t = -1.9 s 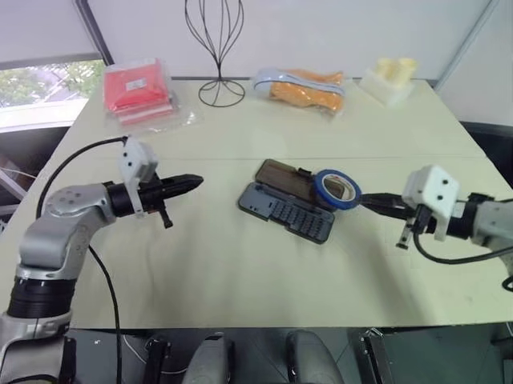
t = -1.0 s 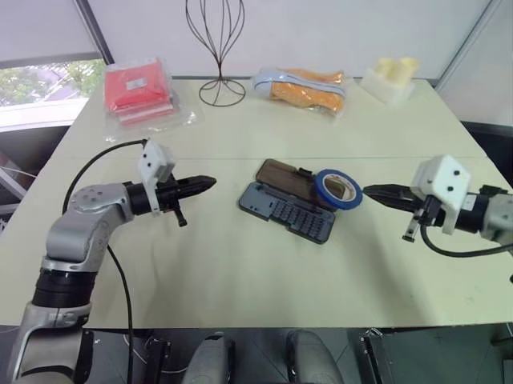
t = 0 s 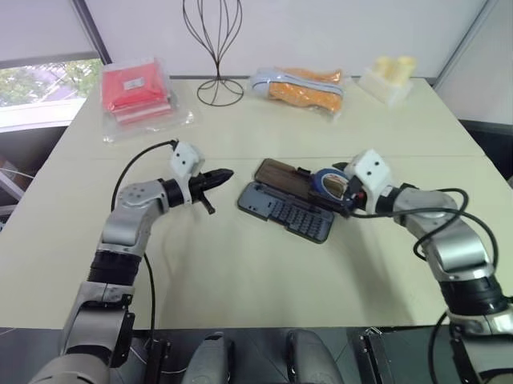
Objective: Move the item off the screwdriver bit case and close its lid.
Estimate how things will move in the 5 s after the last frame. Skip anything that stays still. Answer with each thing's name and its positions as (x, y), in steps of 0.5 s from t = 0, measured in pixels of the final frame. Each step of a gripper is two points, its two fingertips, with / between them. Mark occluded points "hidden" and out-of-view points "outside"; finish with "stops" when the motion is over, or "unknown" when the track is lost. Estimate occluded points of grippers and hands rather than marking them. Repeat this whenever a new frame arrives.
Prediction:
blue tape roll: (337, 189) (337, 189) (343, 187) (345, 182) (437, 132) hidden (464, 213) hidden (464, 213) (464, 213) (460, 210)
screwdriver bit case with translucent lid: (292, 200) (292, 200) (292, 200) (292, 200) (292, 200) (292, 200) (292, 200) (292, 200) (292, 200) (293, 190) (281, 191)
right gripper: (332, 166)/(309, 193) (330, 168)/(309, 196) (330, 178)/(318, 196) (330, 177)/(322, 192) (437, 143)/(422, 158) (476, 177)/(456, 184) (489, 176)/(441, 179) (396, 158)/(358, 172) (352, 161)/(323, 181) (343, 173)/(331, 183) (328, 182)/(325, 186)

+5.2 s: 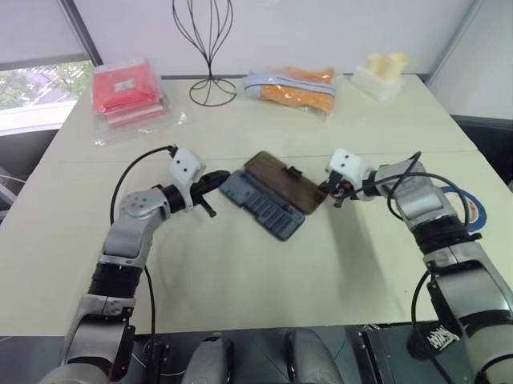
screwdriver bit case with translucent lid: (273, 195) (262, 213) (264, 212) (264, 211) (262, 210) (261, 209) (269, 236) (283, 253) (288, 256) (293, 264) (293, 264)
left gripper: (230, 172)/(229, 174) (226, 171)/(225, 173) (225, 170)/(225, 173) (226, 171)/(225, 173) (226, 171)/(225, 174) (227, 172)/(226, 174) (224, 172)/(223, 175) (221, 173)/(220, 176) (222, 172)/(221, 174) (228, 174)/(228, 176) (238, 185)/(238, 187)
right gripper: (320, 185)/(317, 188) (303, 183)/(299, 192) (302, 164)/(294, 183) (308, 170)/(297, 187) (307, 183)/(300, 195) (307, 197)/(303, 204) (299, 204)/(299, 208) (300, 206)/(300, 209) (307, 210)/(307, 214) (309, 209)/(310, 219) (305, 193)/(309, 219)

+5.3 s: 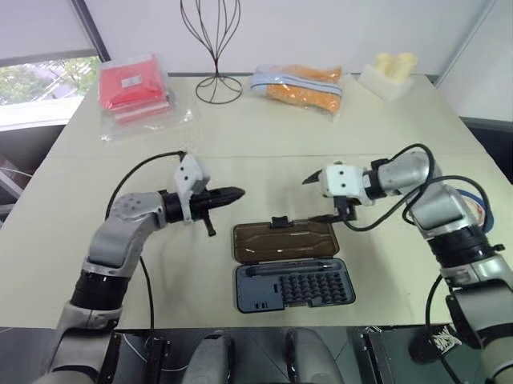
blue tape roll: (464, 212) (464, 212) (464, 212) (464, 212) (464, 212) (461, 212) (458, 213) (454, 212) (452, 210) (458, 211) (464, 214)
screwdriver bit case with translucent lid: (293, 264) (293, 264) (293, 264) (293, 264) (293, 264) (292, 264) (290, 264) (288, 262) (286, 259) (280, 233) (277, 228)
left gripper: (244, 191)/(244, 194) (257, 251)/(256, 254) (254, 286)/(253, 288) (257, 290)/(256, 293) (262, 288)/(261, 291) (262, 288)/(261, 291) (261, 288)/(260, 291) (256, 286)/(254, 289) (244, 282)/(243, 284) (208, 251)/(207, 254) (206, 207)/(206, 210)
right gripper: (302, 183)/(308, 219) (290, 183)/(286, 221) (282, 181)/(280, 222) (288, 186)/(286, 222) (298, 192)/(294, 222) (298, 202)/(296, 224) (297, 213)/(297, 223) (295, 216)/(296, 221) (296, 213)/(297, 217) (301, 193)/(303, 197) (298, 188)/(300, 192)

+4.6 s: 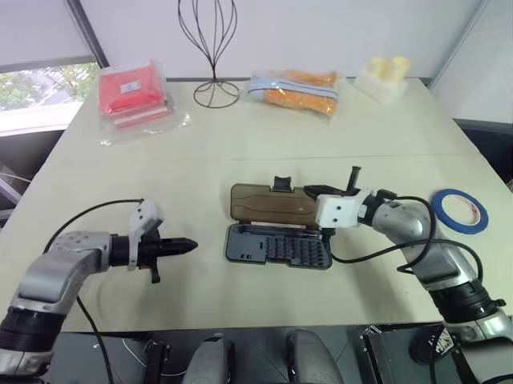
screwdriver bit case with translucent lid: (279, 226) (277, 228) (278, 230) (279, 232) (279, 240) (280, 250) (280, 250) (280, 250) (279, 249) stops
left gripper: (198, 243)/(197, 246) (214, 207)/(213, 209) (242, 204)/(241, 206) (244, 206)/(244, 209) (248, 222)/(247, 224) (257, 248)/(255, 251) (261, 239)/(259, 242) (273, 224)/(271, 226) (282, 218)/(281, 220) (283, 225)/(282, 227) (281, 224)/(279, 226)
right gripper: (303, 188)/(305, 192) (298, 189)/(300, 193) (299, 190)/(300, 197) (322, 180)/(314, 214) (352, 186)/(339, 221) (359, 201)/(348, 235) (342, 212)/(332, 244) (309, 247)/(304, 264) (281, 268)/(280, 272) (277, 266)/(276, 269) (277, 268)/(277, 271)

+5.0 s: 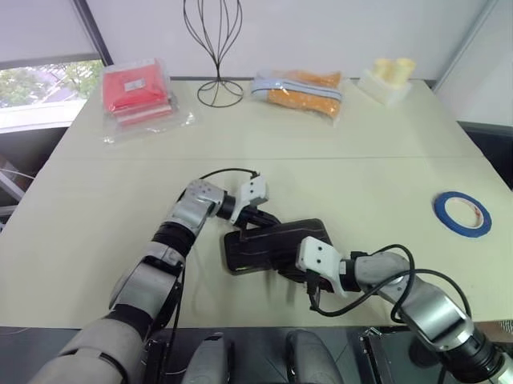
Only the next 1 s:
left gripper: (281, 224)/(280, 226) (276, 222)/(274, 224) (274, 211)/(273, 214)
right gripper: (277, 268)/(277, 271) (274, 264)/(274, 267) (299, 269)/(299, 272)

